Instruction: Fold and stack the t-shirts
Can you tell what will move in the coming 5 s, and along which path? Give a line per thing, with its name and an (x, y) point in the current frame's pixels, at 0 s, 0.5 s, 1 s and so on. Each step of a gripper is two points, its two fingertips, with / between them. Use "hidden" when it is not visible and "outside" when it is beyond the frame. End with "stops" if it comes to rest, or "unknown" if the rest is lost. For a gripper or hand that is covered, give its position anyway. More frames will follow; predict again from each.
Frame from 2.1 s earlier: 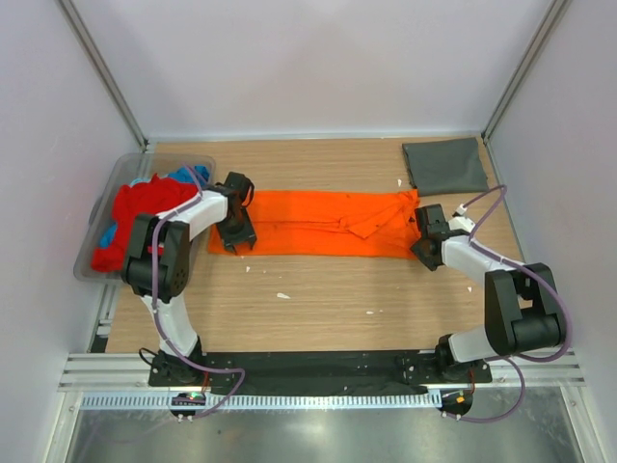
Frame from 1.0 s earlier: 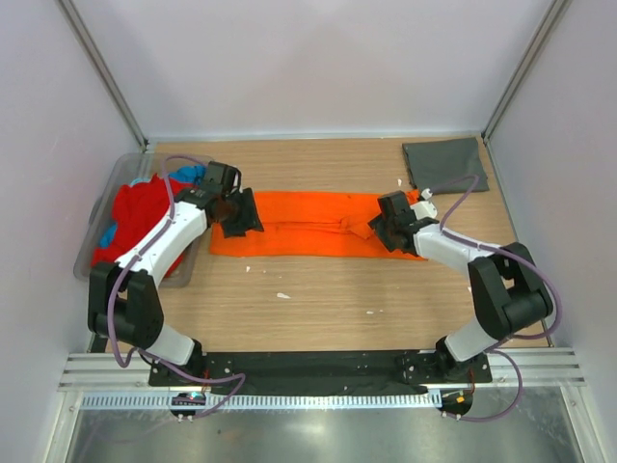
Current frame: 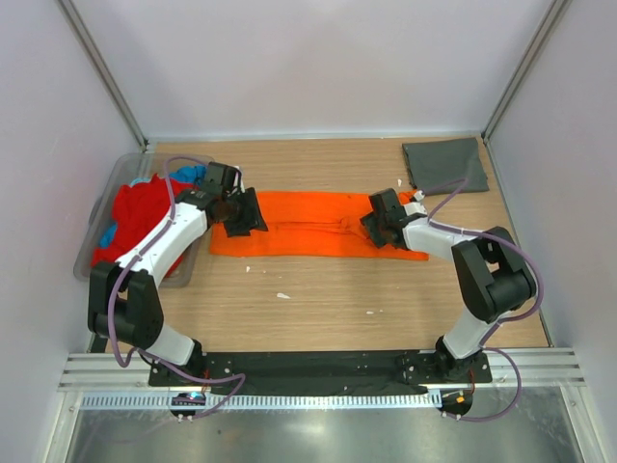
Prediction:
robot's right gripper: (363, 224)/(371, 236) (363, 227)/(366, 232) (352, 204)/(356, 207) (354, 197)/(360, 201) (357, 212)/(362, 220) (356, 220)/(360, 230) (359, 221)/(363, 231) (372, 217)/(374, 227) (368, 216)/(370, 225) (360, 214)/(361, 216) (352, 211)/(352, 211)

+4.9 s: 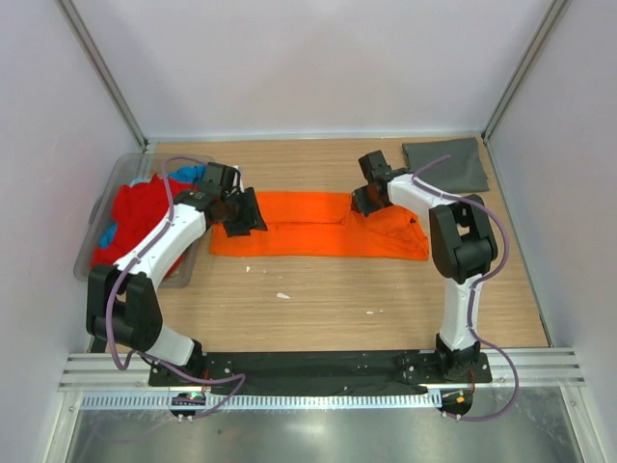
orange t-shirt: (318, 225) (318, 225) (318, 225) (319, 225) (323, 226) (332, 228) (333, 228) (333, 228) (332, 228) (330, 231) (328, 236)
robot's left gripper: (252, 232)/(266, 228) (251, 233)/(266, 228) (256, 244)/(271, 240) (238, 252)/(253, 247) (235, 244)/(248, 240) (235, 251)/(235, 251) (225, 255)/(225, 255) (233, 229)/(234, 229) (254, 231)/(254, 231) (238, 259)/(238, 259) (227, 262)/(227, 261)
robot's right gripper: (353, 209)/(353, 209) (355, 200)/(359, 205) (389, 229)/(392, 232) (420, 249)/(422, 251) (432, 254)/(434, 256) (441, 255)/(443, 257) (442, 255)/(444, 257) (441, 234)/(445, 240) (438, 229)/(443, 234) (436, 222)/(441, 227) (436, 223)/(441, 230)

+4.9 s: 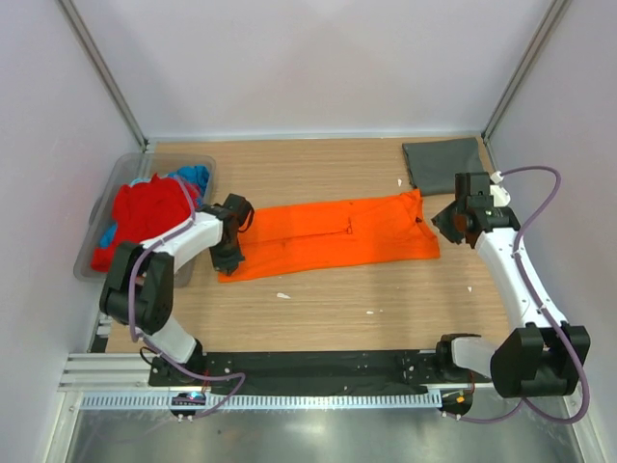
orange t-shirt: (328, 235) (327, 236) (320, 242) (310, 250) (309, 251) (306, 238) (307, 232) stops
robot's left gripper: (227, 273)/(227, 273) (245, 223)/(249, 222) (250, 239)/(252, 238) (232, 270)/(235, 270) (224, 242)/(235, 240) (228, 230)/(243, 227) (247, 243)/(260, 240) (254, 240)/(265, 238) (244, 241)/(255, 239) (231, 237)/(243, 234) (232, 238)/(244, 235)
robot's right gripper: (436, 224)/(442, 230) (417, 230)/(423, 238) (404, 234)/(410, 241) (400, 232)/(409, 242) (388, 228)/(397, 235) (374, 188)/(384, 193) (358, 166)/(370, 169) (366, 158)/(379, 163) (323, 255)/(335, 262) (286, 287)/(297, 294) (280, 302)/(290, 309)

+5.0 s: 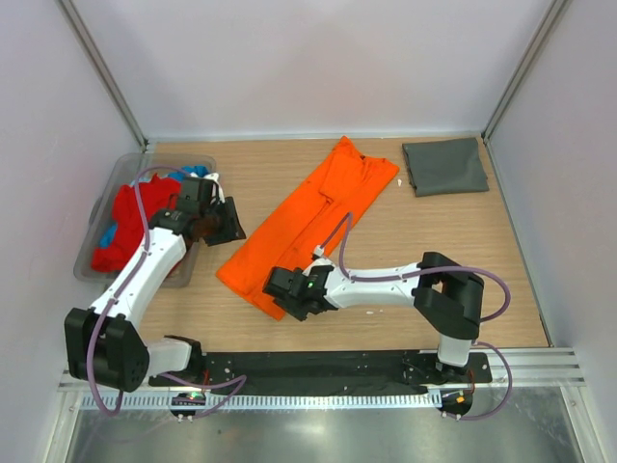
orange t-shirt: (308, 229) (308, 229) (308, 229) (325, 239) (343, 250) (344, 251) (344, 251) (344, 251) (344, 251) (345, 249) (345, 237)
robot's left gripper: (232, 238)/(244, 235) (232, 239)/(244, 235) (232, 239)/(243, 236) (242, 245)/(254, 242) (273, 305)/(286, 303) (291, 328)/(301, 327) (295, 338)/(303, 337) (302, 338)/(302, 338) (306, 332)/(306, 332) (309, 323)/(309, 323) (312, 300)/(312, 300)
robot's right gripper: (280, 303)/(290, 310) (279, 307)/(288, 313) (282, 312)/(288, 316) (313, 320)/(313, 320) (383, 337)/(383, 337) (386, 339)/(386, 339) (386, 338)/(386, 338) (387, 339)/(387, 339) (383, 335)/(383, 335) (385, 330)/(385, 330) (380, 305)/(380, 305)

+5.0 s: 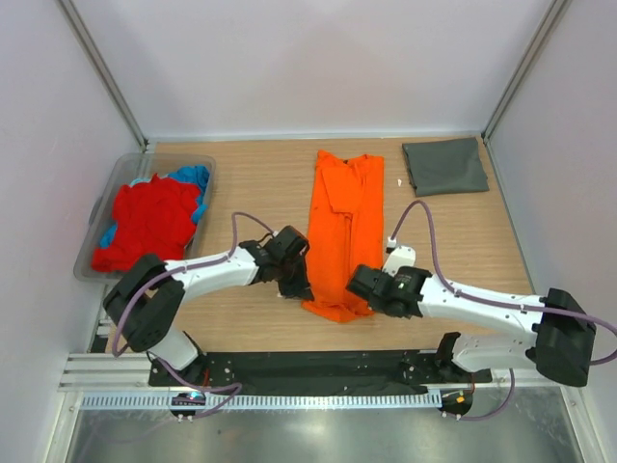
orange t-shirt: (345, 236) (345, 221) (346, 216) (346, 213) (345, 211) (344, 209) (344, 209) (344, 209) (344, 209) (344, 209) (338, 216)
robot's left gripper: (312, 297)/(312, 297) (315, 242)/(315, 242) (312, 222)/(312, 222) (316, 218)/(316, 218) (315, 206)/(315, 206) (307, 198)/(312, 196) (313, 207)/(313, 207) (320, 209)/(321, 209) (303, 190)/(309, 188) (294, 240)/(305, 238) (300, 250)/(300, 250)
robot's right gripper: (381, 301)/(381, 301) (380, 255)/(380, 255) (381, 227)/(381, 227) (386, 218)/(386, 218) (383, 217)/(383, 217) (376, 193)/(382, 195) (373, 225)/(374, 225) (374, 224)/(375, 224) (373, 204)/(380, 205) (372, 222)/(382, 224) (373, 242)/(383, 244)

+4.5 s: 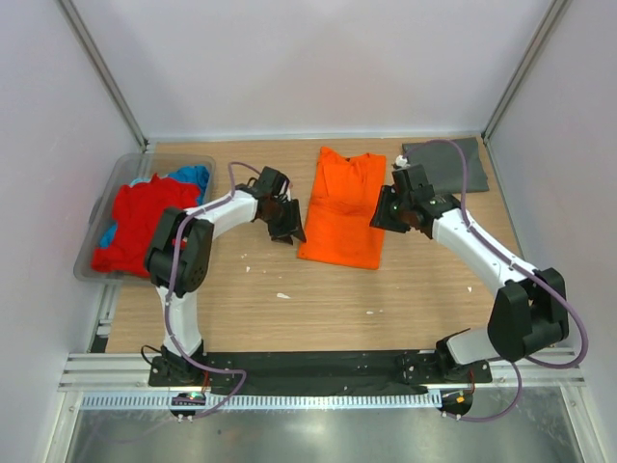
orange t-shirt: (344, 209) (338, 216) (332, 222) stops
robot's left gripper: (294, 242)/(305, 239) (299, 251)/(299, 251) (283, 254)/(294, 250) (287, 219)/(297, 217) (297, 218)/(302, 218) (302, 216)/(302, 216) (299, 217)/(299, 217) (299, 216)/(299, 216) (296, 214)/(300, 213) (286, 213)/(290, 212) (299, 262)/(301, 261)
robot's right gripper: (372, 224)/(381, 226) (373, 244)/(382, 246) (363, 244)/(375, 247) (368, 223)/(379, 227) (369, 223)/(374, 224) (367, 222)/(367, 222) (365, 215)/(365, 215) (367, 217)/(367, 217) (369, 215)/(374, 216) (373, 212)/(383, 215) (362, 267)/(370, 269)

